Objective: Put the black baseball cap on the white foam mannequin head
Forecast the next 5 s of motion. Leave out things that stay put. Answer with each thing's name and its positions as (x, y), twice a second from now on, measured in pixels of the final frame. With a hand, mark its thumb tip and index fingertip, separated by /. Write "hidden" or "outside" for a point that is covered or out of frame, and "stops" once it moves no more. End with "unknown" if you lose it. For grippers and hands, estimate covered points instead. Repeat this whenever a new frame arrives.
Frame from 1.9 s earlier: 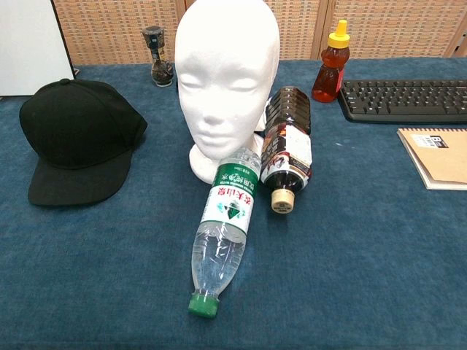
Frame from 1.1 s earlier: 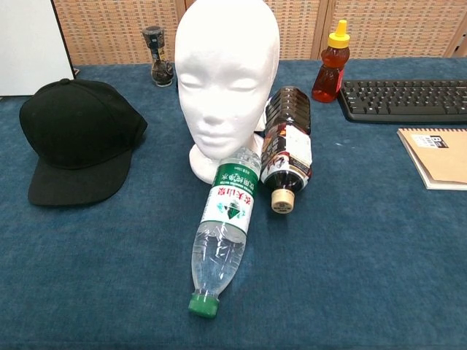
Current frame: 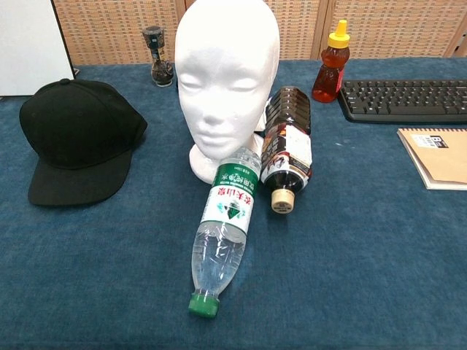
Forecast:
black baseball cap: (81, 141) (81, 141) (81, 141) (81, 141) (81, 141) (82, 141) (86, 131) (99, 109) (106, 98) (110, 92) (108, 83)
five-fingered robot hand: outside outside (20, 203)/(2, 182) (31, 207)/(17, 185) (55, 208)/(41, 188) (64, 207)/(50, 187) (72, 195)/(59, 179) (87, 159)/(77, 143) (93, 135)/(84, 121) (97, 123)/(90, 114) (92, 108)/(84, 99)

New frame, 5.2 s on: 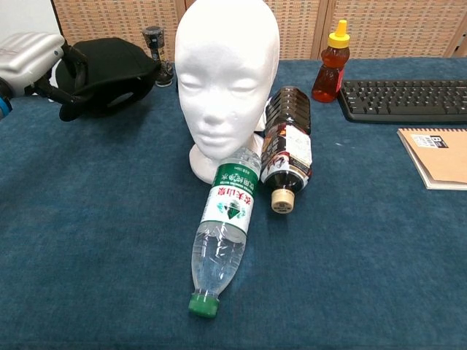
black baseball cap: (107, 78) (99, 32) (104, 6) (160, 1) hidden hidden (206, 4) (210, 11) (212, 21) (213, 36) (211, 39)
five-fingered robot hand: (88, 99)/(78, 88) (68, 36)/(61, 21) outside outside outside outside (125, 24)/(116, 3) (139, 45)/(127, 26) (142, 55)/(130, 39) (130, 81)/(153, 41) (81, 77)/(112, 19)

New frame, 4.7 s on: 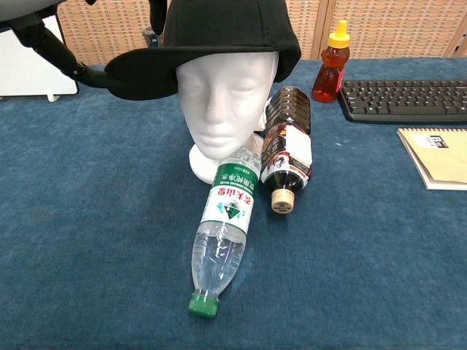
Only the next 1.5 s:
five-fingered robot hand: (121, 82)/(158, 33) (54, 74)/(82, 9) outside outside

